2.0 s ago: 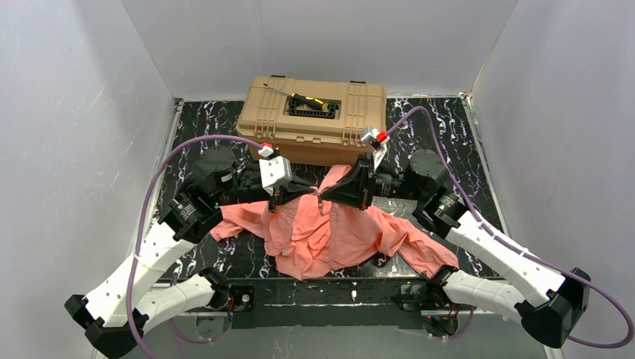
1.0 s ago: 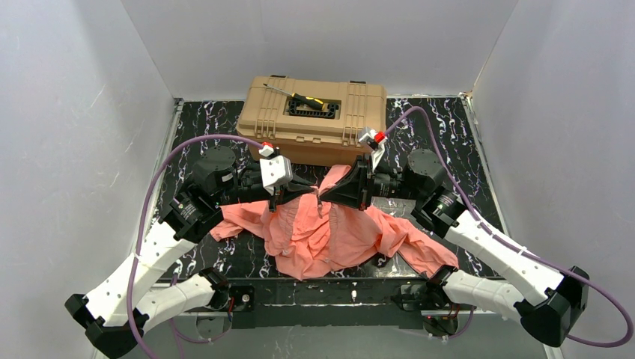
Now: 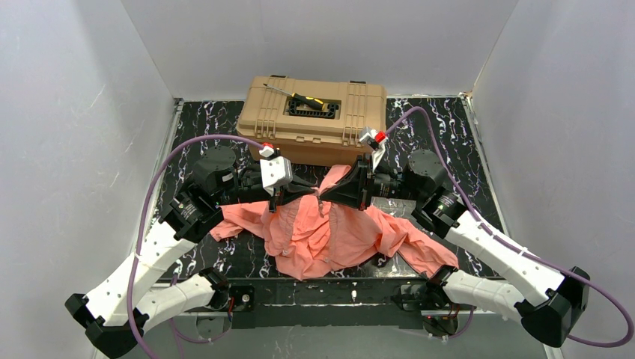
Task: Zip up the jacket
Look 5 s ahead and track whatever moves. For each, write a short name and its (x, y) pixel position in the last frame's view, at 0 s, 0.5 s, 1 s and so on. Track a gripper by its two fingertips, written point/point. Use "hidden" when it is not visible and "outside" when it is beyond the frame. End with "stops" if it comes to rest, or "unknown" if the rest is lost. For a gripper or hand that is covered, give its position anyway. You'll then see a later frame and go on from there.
robot's left gripper: (315, 187)/(316, 190) (316, 188)/(316, 191) (315, 186)/(316, 189) (315, 185)/(315, 188) (315, 186)/(315, 188) (315, 186)/(315, 189) (315, 186)/(315, 189) (315, 188)/(315, 191) (313, 189)/(313, 191) (314, 191)/(315, 194) (318, 206)/(318, 209)

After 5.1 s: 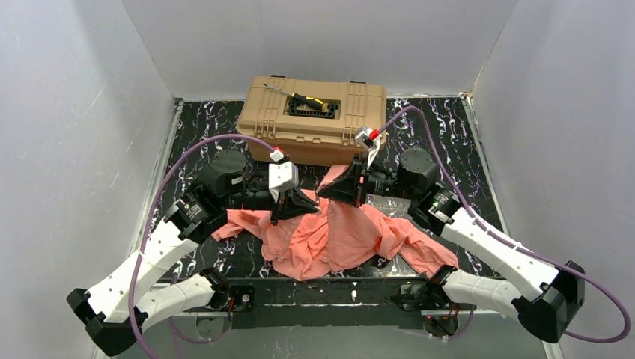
robot's left gripper: (318, 207)/(318, 209) (312, 192)/(313, 194) stops

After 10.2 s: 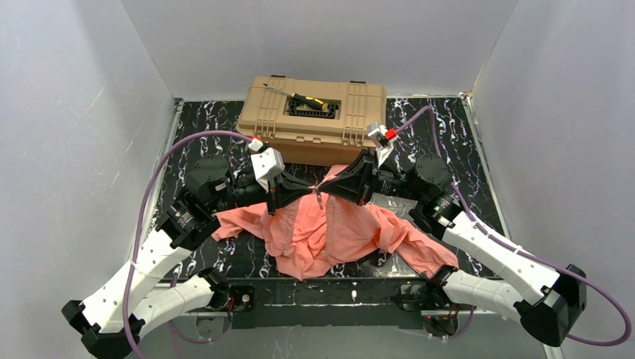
robot's left gripper: (313, 187)/(314, 189) (313, 189)/(314, 192) (294, 160)/(309, 198) (303, 158)/(309, 195) (303, 163)/(306, 183) (311, 164)/(312, 177) (310, 175)/(311, 178) (313, 193)/(314, 195) (315, 205)/(315, 207) stops
robot's right gripper: (319, 186)/(319, 186) (319, 184)/(319, 184) (312, 171)/(312, 171) (307, 169)/(307, 169) (315, 161)/(315, 161) (317, 163)/(317, 163) (317, 168)/(317, 168) (323, 164)/(329, 171) (351, 161)/(366, 149) (323, 235)/(329, 201) (322, 234)/(325, 208)

